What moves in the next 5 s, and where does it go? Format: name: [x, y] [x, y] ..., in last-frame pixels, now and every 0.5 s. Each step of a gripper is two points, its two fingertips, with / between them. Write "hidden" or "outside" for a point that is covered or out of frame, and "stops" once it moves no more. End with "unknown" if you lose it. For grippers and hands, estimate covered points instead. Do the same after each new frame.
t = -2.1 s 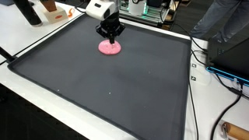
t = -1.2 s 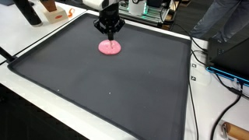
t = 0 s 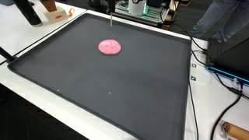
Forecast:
thin wooden stick: [111, 19] [114, 12] [114, 11] [114, 11] [111, 10] [107, 11] [103, 12] [97, 22] [90, 31] [88, 36] [89, 39]
gripper: [109, 10]/[112, 10] [112, 2]/[115, 2] [112, 2]/[115, 2] [112, 2]/[115, 2] outside [98, 0]/outside [96, 7]/[97, 5] [90, 18]/[91, 16] [85, 27]/[86, 25] [83, 32]/[84, 31] [84, 35]/[85, 34]

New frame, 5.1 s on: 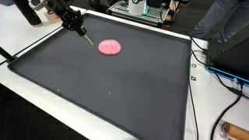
thin wooden stick: [89, 39] [90, 40] [91, 40] [91, 38] [92, 32] [94, 25] [101, 24] [105, 25] [105, 26] [104, 27] [103, 27]
gripper: [84, 35]/[85, 34] [85, 36]/[86, 35] [86, 36]/[87, 35] [86, 34]/[87, 33] [86, 27]/[87, 26] [88, 18]/[90, 17] [96, 17]/[98, 17] [101, 19]/[103, 19] stops

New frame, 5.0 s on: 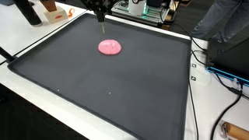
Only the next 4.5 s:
thin wooden stick: [103, 27] [109, 34] [115, 41] [117, 45] [116, 45] [113, 44] [110, 42] [108, 39] [107, 37] [107, 35]
gripper: [100, 20]/[102, 20] [113, 30]/[115, 31] [118, 38]/[120, 39] [120, 41]/[122, 43] [119, 41]/[120, 43] [115, 40]/[117, 42] [110, 37]/[113, 39] [109, 34]/[111, 36] [106, 30]/[109, 31] [104, 27]/[107, 27]

